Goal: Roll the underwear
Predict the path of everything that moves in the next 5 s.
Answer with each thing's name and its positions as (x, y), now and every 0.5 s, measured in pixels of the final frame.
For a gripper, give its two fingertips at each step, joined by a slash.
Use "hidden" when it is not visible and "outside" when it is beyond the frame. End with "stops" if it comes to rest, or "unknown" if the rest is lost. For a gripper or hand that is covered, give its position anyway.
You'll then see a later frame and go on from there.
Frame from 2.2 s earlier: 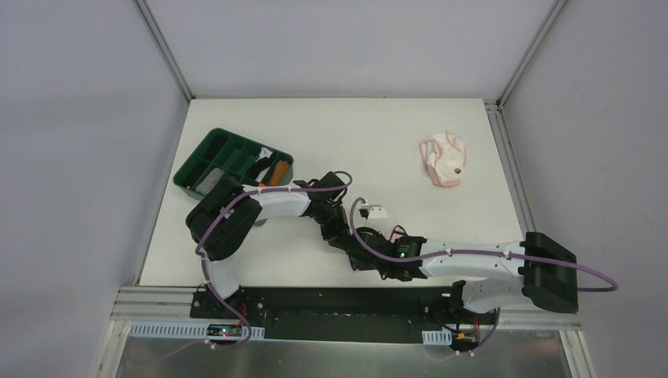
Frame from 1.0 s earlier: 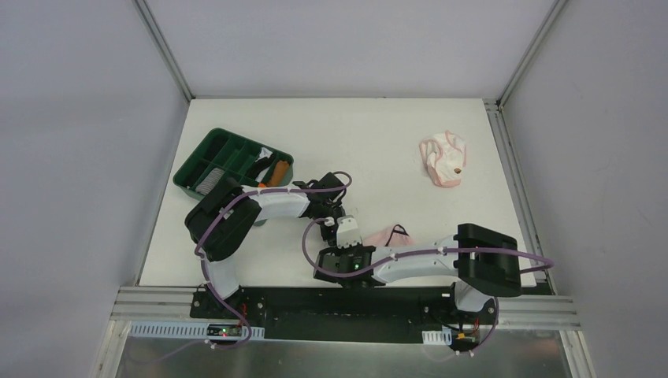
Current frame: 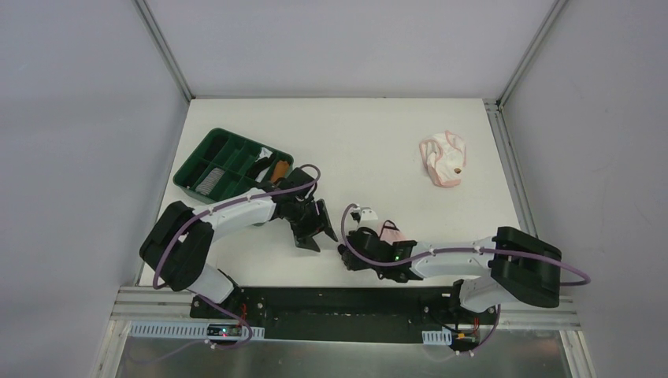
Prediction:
robot's left gripper: (320, 248)/(336, 239) (328, 258)/(342, 253) (343, 253)/(353, 249) (350, 254)/(351, 253) (347, 256)/(348, 255) (345, 261)/(346, 260) (344, 261)/(346, 260) (344, 261)/(346, 260) (334, 249)/(348, 240) (334, 253)/(350, 244) (344, 255)/(358, 247)
robot's right gripper: (344, 257)/(344, 257) (350, 257)/(350, 257) (351, 259)/(351, 259) (352, 260)/(352, 260) (347, 251)/(356, 250) (342, 266)/(352, 261) (342, 268)/(351, 263) (349, 263)/(349, 263) (354, 259)/(354, 259) (362, 257)/(362, 257) (362, 260)/(362, 260)

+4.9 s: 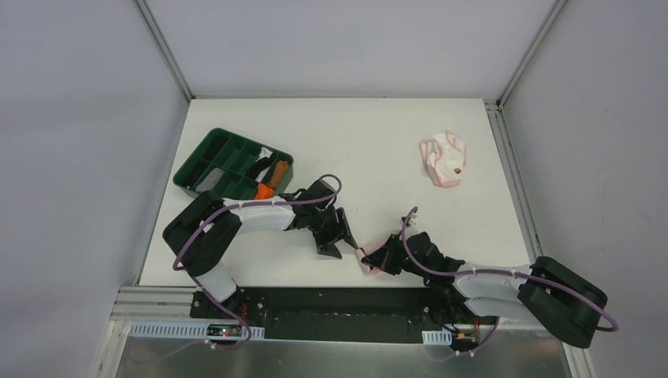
pink underwear with dark trim: (384, 252) (385, 252) (382, 252) (359, 250) (338, 247) (334, 246) (337, 247) (339, 248) (340, 249) (342, 249) (346, 246)
robot's left gripper: (342, 255)/(357, 247) (355, 255)/(363, 250) (360, 252)/(361, 252) (327, 255)/(328, 254) (305, 258)/(307, 257) (315, 252)/(317, 251) (315, 256)/(316, 255) (313, 260)/(315, 260) (311, 263)/(312, 262) (310, 262)/(312, 261) (303, 258)/(322, 246)
robot's right gripper: (363, 260)/(363, 260) (362, 260)/(362, 261) (359, 255)/(366, 259) (395, 249)/(404, 255) (369, 241)/(372, 243) (361, 222)/(371, 227) (355, 252)/(367, 247) (324, 276)/(334, 264) (313, 277)/(320, 267) (318, 270)/(318, 270) (329, 263)/(330, 263)

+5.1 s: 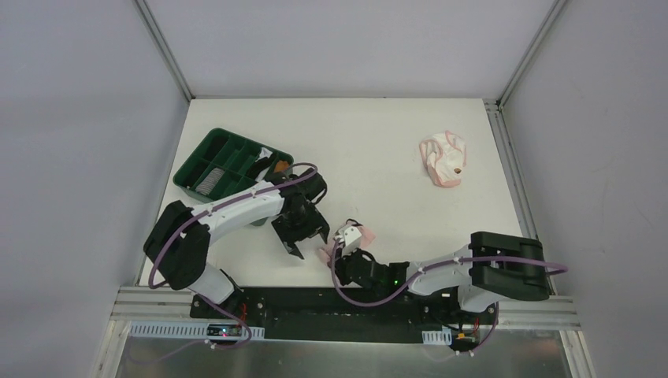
robot's left gripper: (303, 256)/(324, 243) (303, 258)/(321, 245) (312, 258)/(326, 248) (319, 254)/(325, 249) (325, 253)/(327, 252) (326, 254)/(328, 253) (326, 255)/(328, 253) (309, 259)/(331, 242) (314, 257)/(331, 243) (328, 249)/(330, 247) (327, 251)/(328, 250)
robot's right gripper: (330, 262)/(330, 262) (330, 259)/(330, 259) (329, 255)/(329, 255) (329, 255)/(329, 255) (330, 256)/(338, 253) (329, 265)/(339, 255) (336, 259)/(336, 259) (338, 255)/(338, 255) stops

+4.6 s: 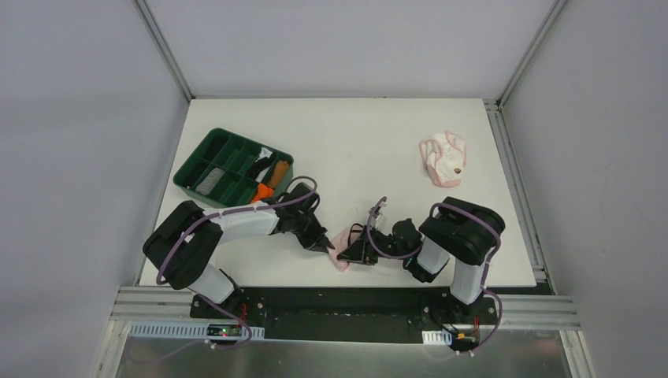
robot's left gripper: (330, 248)/(331, 247) (326, 252)/(327, 251) (325, 253)/(326, 252) (324, 253)/(326, 252) (313, 254)/(332, 238) (317, 252)/(335, 238) (319, 258)/(334, 245) (321, 258)/(331, 250) (327, 254)/(328, 253) stops
robot's right gripper: (337, 255)/(339, 257) (330, 248)/(339, 245) (332, 266)/(343, 256) (329, 265)/(333, 261) (342, 247)/(342, 246) (334, 258)/(334, 258) (335, 262)/(335, 262) (336, 260)/(336, 260) (335, 257)/(341, 256) (334, 264)/(344, 254) (330, 271)/(338, 261)

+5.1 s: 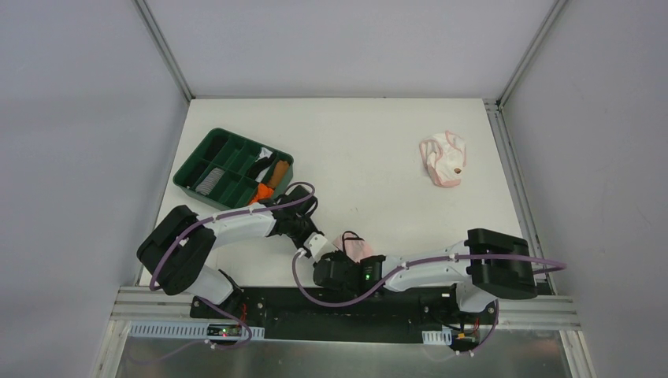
pink underwear with dark trim: (349, 254) (353, 252) (357, 248) (358, 247) (357, 249) (350, 253) (335, 258) (333, 264) (334, 256) (334, 246) (335, 241)
robot's left gripper: (326, 255)/(327, 254) (324, 255)/(328, 252) (317, 256)/(334, 242) (323, 252)/(341, 238) (333, 247)/(342, 241) (338, 242)/(339, 241) (315, 258)/(317, 257) (315, 261)/(317, 260) (312, 257)/(314, 256) (313, 238)/(314, 237) (316, 238)/(317, 237)
robot's right gripper: (333, 267)/(337, 262) (337, 261)/(337, 261) (349, 251)/(349, 251) (347, 250)/(347, 250) (347, 250)/(347, 250) (343, 249)/(346, 250) (337, 246)/(345, 248) (332, 318)/(342, 313) (339, 298)/(350, 296) (371, 207)/(397, 207) (365, 217)/(388, 212)

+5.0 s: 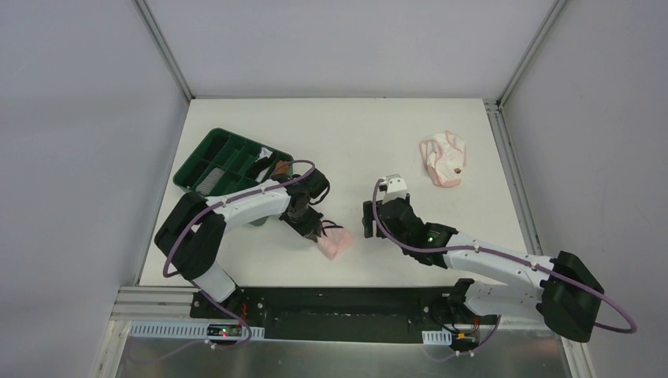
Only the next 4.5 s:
pink underwear with dark trim: (335, 241) (335, 243) hidden hidden hidden hidden (350, 243) (352, 244) (341, 246) (337, 255)
robot's left gripper: (316, 238)/(317, 237) (317, 241)/(319, 240) (317, 241)/(319, 240) (317, 242)/(318, 241) (317, 241)/(321, 236) (314, 241)/(329, 222) (325, 241)/(339, 228) (338, 237)/(344, 232) (330, 239)/(332, 238) (325, 251)/(327, 250)
robot's right gripper: (364, 219)/(387, 214) (333, 255)/(351, 240) (322, 256)/(337, 241) (326, 252)/(331, 248) (331, 249)/(332, 248) (341, 248)/(342, 248) (344, 247)/(345, 247) (345, 247)/(346, 247) (339, 245)/(346, 246) (321, 300)/(332, 297)

